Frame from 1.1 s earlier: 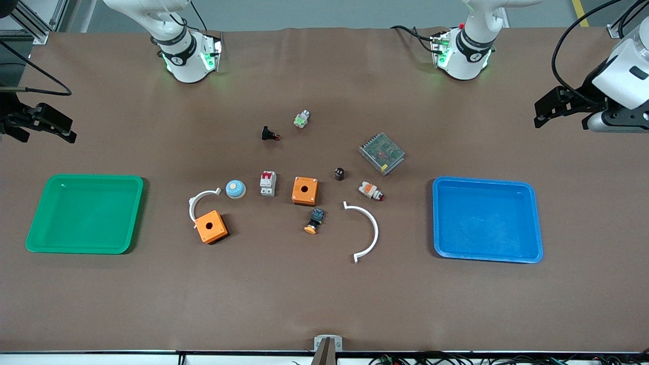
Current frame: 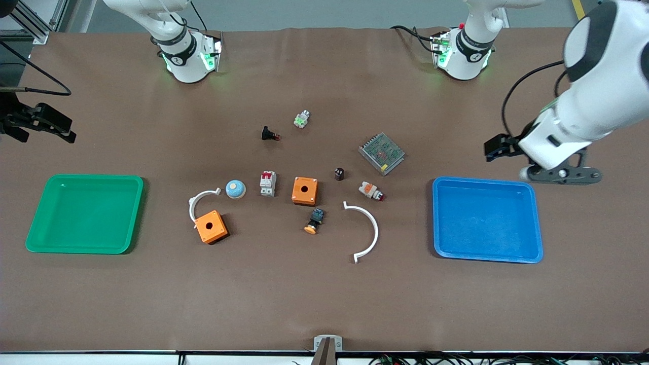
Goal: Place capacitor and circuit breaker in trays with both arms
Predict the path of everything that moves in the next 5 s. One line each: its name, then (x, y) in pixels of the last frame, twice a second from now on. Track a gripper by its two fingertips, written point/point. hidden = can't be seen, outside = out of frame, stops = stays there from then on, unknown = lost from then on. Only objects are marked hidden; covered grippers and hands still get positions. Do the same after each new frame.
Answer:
small black cylindrical capacitor: (340, 173) hidden hidden hidden hidden hidden hidden hidden hidden hidden (488, 215)
robot's left gripper: (488, 159)/(526, 161) (421, 179)/(454, 177) (359, 182)/(386, 174) (340, 183)/(359, 172) (334, 182)/(349, 172) (335, 178)/(343, 174) (335, 183)/(343, 178) (393, 206)/(400, 199) (473, 224)/(480, 217) (487, 222)/(495, 217) (487, 230)/(507, 219)
robot's right gripper: (29, 138)/(73, 139) (29, 138)/(73, 139) (30, 139)/(73, 139) (32, 139)/(76, 140) (94, 156)/(134, 151) (192, 143)/(228, 141) (241, 155)/(272, 153) (252, 162)/(280, 159) (255, 173)/(282, 171) (254, 180)/(280, 178) (262, 181)/(274, 180)

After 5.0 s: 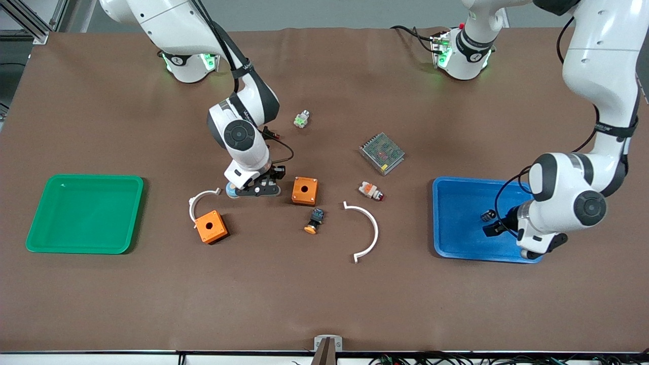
white circuit breaker with red switch: (268, 184) (255, 186) (212, 191) (149, 198) (86, 205) (68, 211) (74, 216) (79, 221) stops
robot's left gripper: (487, 229)/(506, 218) (529, 210)/(562, 201) (531, 187)/(570, 181) (542, 161)/(585, 155) (545, 139)/(589, 133) (538, 131)/(581, 125) (534, 133)/(577, 128) stops
robot's right gripper: (262, 181)/(274, 180) (258, 184)/(269, 183) (194, 172)/(207, 174) (92, 175)/(106, 175) (52, 198)/(65, 198) (54, 211)/(67, 212) (65, 217)/(77, 218) (64, 218)/(81, 219) (40, 200)/(72, 199) (54, 166)/(92, 167) (44, 143)/(85, 144)

